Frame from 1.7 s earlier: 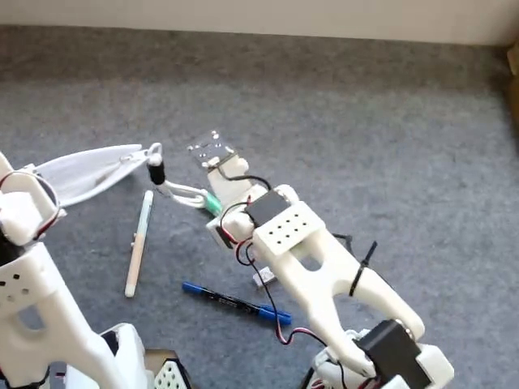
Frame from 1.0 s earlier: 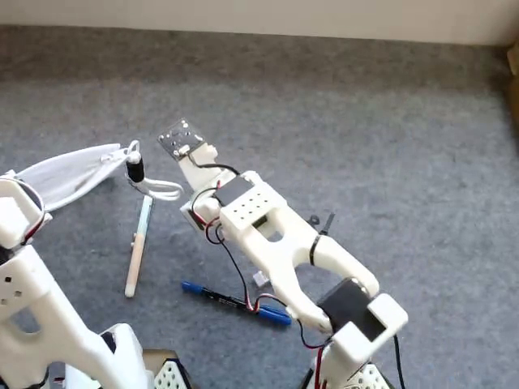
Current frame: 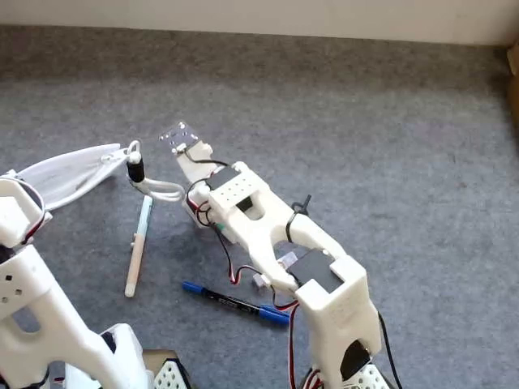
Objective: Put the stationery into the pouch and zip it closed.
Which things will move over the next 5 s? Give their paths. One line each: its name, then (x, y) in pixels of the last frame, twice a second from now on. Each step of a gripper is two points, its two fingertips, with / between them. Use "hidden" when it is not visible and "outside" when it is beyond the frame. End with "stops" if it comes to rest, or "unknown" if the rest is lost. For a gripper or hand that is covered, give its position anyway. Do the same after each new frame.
translucent white zipper pouch: (68, 176) (87, 174) (105, 172) (122, 170) (132, 171) (140, 172) stops
green and white glue stick: (217, 222) (228, 218) (239, 213) (249, 211) (258, 215) (265, 216) (266, 205) (254, 189) (199, 164) (161, 152) (143, 146)
left gripper: (29, 197)/(25, 190) (47, 192)/(43, 185) (64, 187)/(61, 180) (80, 183)/(77, 176) (90, 183)/(87, 175) (97, 182)/(95, 175) stops
right gripper: (208, 222)/(223, 211) (219, 217)/(233, 207) (229, 212)/(243, 202) (238, 208)/(253, 198) (246, 211)/(261, 202) (252, 212)/(268, 202) (252, 203)/(269, 193) (237, 189)/(258, 177) (179, 161)/(203, 150) (141, 146)/(167, 134) (123, 136)/(150, 123)

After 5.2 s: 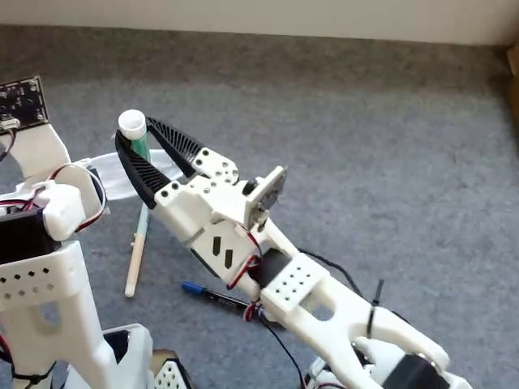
green and white glue stick: (139, 143) (143, 161) (140, 170) (132, 175) (124, 176) stops
right gripper: (118, 133)/(147, 120) (122, 152)/(145, 137) (124, 160)/(147, 140) (127, 163)/(149, 140) (142, 162)/(165, 140) (196, 166)/(222, 151) (239, 221)/(264, 213) (257, 249)/(281, 244) (268, 264)/(293, 257) (272, 264)/(296, 263) (274, 262)/(296, 265)

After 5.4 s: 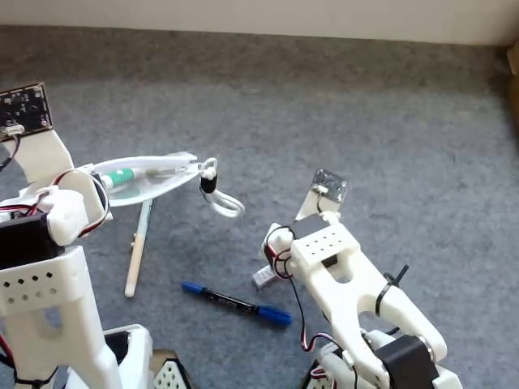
small white rectangular lead case: (275, 270) (273, 269) (274, 268) (274, 269) (275, 265) (274, 259) (270, 251) (264, 243) (242, 240) (215, 232) (186, 210)
right gripper: (274, 260)/(296, 266) (274, 259)/(295, 265) (275, 256)/(294, 263) (277, 257)/(289, 263) (277, 250)/(290, 255) (276, 242)/(289, 246) (271, 232)/(285, 234) (264, 222)/(279, 222) (237, 225)/(253, 218) (209, 221)/(226, 208) (180, 200)/(198, 185)

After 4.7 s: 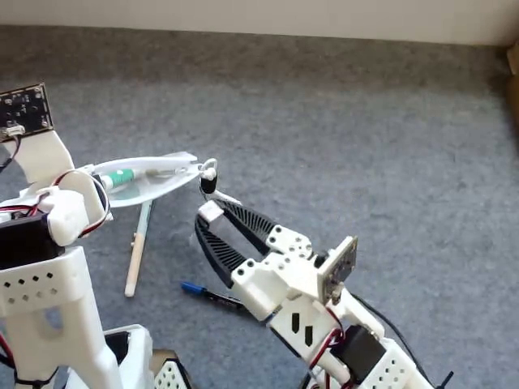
small white rectangular lead case: (204, 226) (175, 200) (152, 178) (157, 174) (157, 179) (150, 186) (142, 182) (142, 181) stops
right gripper: (199, 216)/(217, 201) (168, 189)/(185, 174) (143, 167)/(160, 152) (143, 164)/(159, 151) (142, 173)/(157, 157) (134, 190)/(151, 168) (148, 199)/(165, 177) (157, 222)/(174, 203) (177, 247)/(194, 228) (200, 275)/(218, 255) (203, 285)/(220, 265)

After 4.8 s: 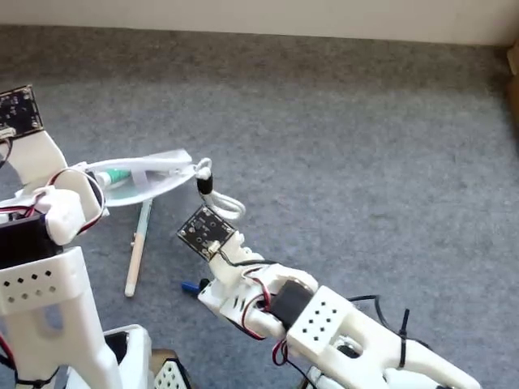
blue and black marker: (236, 303) hidden hidden hidden hidden (264, 312) hidden hidden hidden (251, 310) (225, 284)
right gripper: (203, 282)/(221, 263) (204, 290)/(220, 269) (205, 297)/(219, 276) (210, 301)/(221, 282) (219, 301)/(227, 286) (223, 305)/(228, 294) (225, 303)/(230, 293) (231, 298)/(237, 289) (224, 294)/(232, 283) (217, 289)/(227, 278) (193, 262)/(206, 250)

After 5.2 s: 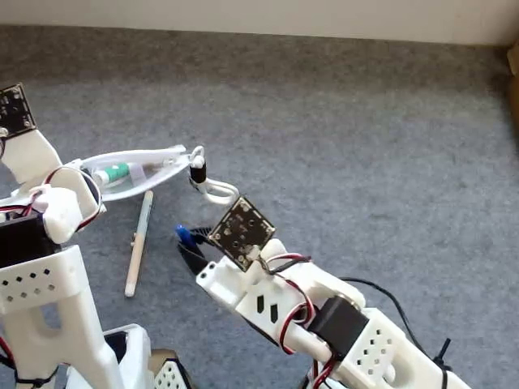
translucent white zipper pouch: (132, 173) (132, 173) (132, 173) (132, 173) (134, 177) (137, 181) (138, 183) (137, 177) (122, 170) (90, 157) (57, 183)
green and white glue stick: (116, 173) (116, 173) (116, 173) (116, 173) (116, 174) (116, 175) (116, 176) (116, 174) (107, 168) (83, 156) (35, 194)
small white rectangular lead case: (137, 173) (137, 173) (137, 173) (137, 173) (137, 176) (138, 179) (138, 182) (146, 175) (137, 167) (109, 152) (70, 182)
blue and black marker: (208, 266) (172, 225) (161, 173) (155, 157) (146, 171) (137, 192) (135, 197) (132, 183) (119, 176) (90, 168) (48, 199)
left gripper: (90, 185)/(88, 177) (90, 185)/(88, 177) (90, 185)/(88, 177) (90, 185)/(88, 177) (90, 185)/(88, 177) (91, 185)/(88, 177) (91, 185)/(88, 177) (92, 185)/(89, 178) (79, 186)/(76, 179) (48, 188)/(44, 181) (19, 217)/(15, 211)
right gripper: (179, 245)/(193, 232) (154, 205)/(171, 194) (159, 160)/(183, 148) (154, 144)/(180, 131) (146, 165)/(166, 153) (137, 195)/(149, 185) (137, 204)/(147, 193) (137, 206)/(156, 177) (141, 211)/(161, 177) (151, 216)/(173, 185) (152, 230)/(173, 202)

